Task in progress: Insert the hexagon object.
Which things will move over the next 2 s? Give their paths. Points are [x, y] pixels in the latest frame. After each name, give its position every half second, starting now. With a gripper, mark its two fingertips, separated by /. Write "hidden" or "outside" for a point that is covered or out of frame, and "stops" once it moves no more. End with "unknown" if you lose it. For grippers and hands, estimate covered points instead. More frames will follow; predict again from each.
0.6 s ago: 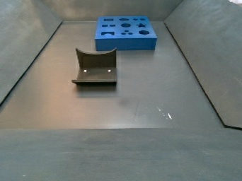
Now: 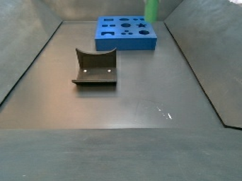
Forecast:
green hexagonal peg: [152, 5] [154, 13] [149, 18] [144, 23] [144, 27]
robot gripper: [145, 4]/[159, 4] [147, 11]/[161, 11] [143, 17]/[156, 17] [139, 22]/[151, 22] [139, 26]/[150, 26]

